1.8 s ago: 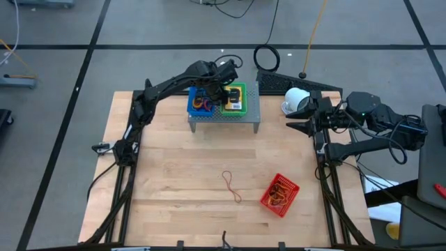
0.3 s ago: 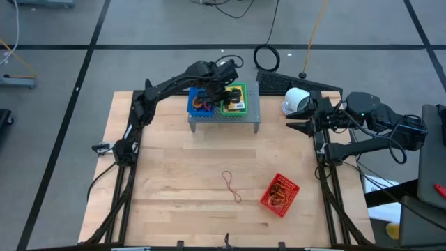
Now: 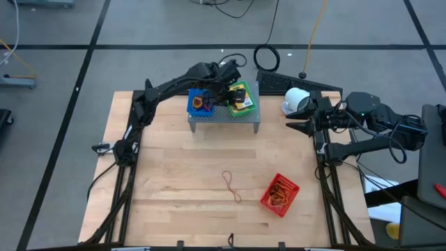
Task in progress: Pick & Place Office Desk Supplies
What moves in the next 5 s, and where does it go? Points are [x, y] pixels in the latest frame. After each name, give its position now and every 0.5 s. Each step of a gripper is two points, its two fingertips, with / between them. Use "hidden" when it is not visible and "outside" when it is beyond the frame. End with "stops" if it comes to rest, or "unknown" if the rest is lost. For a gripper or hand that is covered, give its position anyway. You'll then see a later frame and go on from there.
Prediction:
robot's left gripper: [228, 105]/[234, 105] [224, 103]/[230, 102] [226, 79]/[232, 78] [220, 68]/[223, 73] [222, 99]/[224, 108] [214, 111]/[216, 120] [192, 139]/[190, 147] [191, 141]/[190, 148] [191, 142]/[191, 150] [176, 152]/[173, 161] [171, 157]/[168, 165]
robot's right gripper: [286, 123]/[286, 117] [285, 124]/[284, 117] [280, 123]/[280, 117] [277, 118]/[277, 112] [263, 122]/[263, 116] [236, 145]/[235, 138] [232, 162]/[232, 155] [235, 186]/[235, 180] [227, 191]/[228, 185] [219, 195]/[220, 190] [222, 182]/[227, 177]

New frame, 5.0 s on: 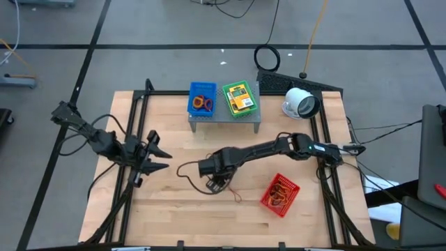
robot's right gripper: [222, 182]/[227, 177] [220, 174]/[227, 167] [220, 176]/[227, 168] [221, 178]/[227, 169] [226, 185]/[232, 177] [228, 186]/[234, 178] [231, 185]/[233, 180] [232, 183]/[232, 182] [232, 176]/[232, 176] [253, 169]/[253, 169] [276, 183]/[276, 183]

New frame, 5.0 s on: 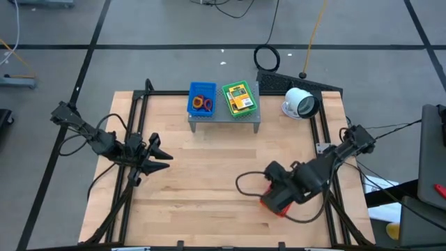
robot's left gripper: [172, 158]/[169, 165] [172, 158]/[168, 165] [172, 158]/[168, 165] [172, 158]/[168, 165] [172, 156]/[169, 163] [175, 154]/[173, 162] [160, 146]/[157, 154] [166, 145]/[164, 152] stops
robot's right gripper: [276, 183]/[276, 183] [278, 196]/[278, 196] [277, 197]/[277, 197] [285, 193]/[285, 193] [284, 193]/[284, 193] [272, 192]/[279, 189] [270, 182]/[277, 180] [269, 173]/[275, 171] [267, 168]/[273, 165] [264, 163]/[268, 159] [263, 151]/[269, 148]

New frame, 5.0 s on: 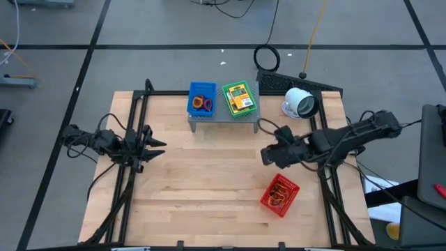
red plastic basket: [279, 195] [279, 195] [279, 195] [279, 195] [279, 195] [279, 195] [279, 195] [279, 195] [278, 193] [275, 187] [266, 177]
robot's right gripper: [263, 151]/[269, 148] [262, 153]/[271, 152] [274, 168]/[283, 170] [291, 176]/[300, 178] [273, 181]/[281, 184] [265, 183]/[274, 186] [266, 181]/[273, 184] [265, 182]/[273, 185] [267, 183]/[271, 185] [264, 180]/[264, 180] [252, 171]/[252, 171]

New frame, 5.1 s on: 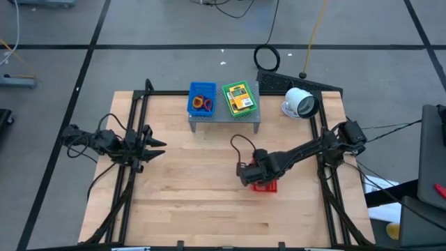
robot's right gripper: [251, 171]/[251, 171] [245, 171]/[248, 171] [244, 169]/[251, 169] [267, 168]/[275, 168] [272, 179]/[279, 179] [269, 180]/[276, 180] [267, 179]/[274, 180] [265, 180]/[272, 180] [267, 180]/[273, 180] [269, 180]/[269, 180] [269, 177]/[269, 177]

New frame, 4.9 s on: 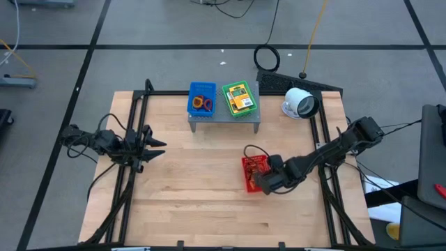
red rubber band: [256, 174] [263, 157] [275, 138] [280, 119] [273, 106] [277, 102] [272, 100] [268, 97] [260, 99] stops
red plastic basket: [257, 174] [265, 156] [277, 137] [281, 119] [275, 105] [279, 102] [273, 99] [269, 97] [260, 98] stops
robot's right gripper: [267, 179]/[267, 179] [272, 163]/[272, 163] [285, 141]/[285, 141] [291, 123]/[291, 123] [283, 112]/[283, 112] [289, 107]/[289, 107] [282, 104]/[282, 104] [277, 102]/[277, 102] [270, 104]/[270, 104] stops

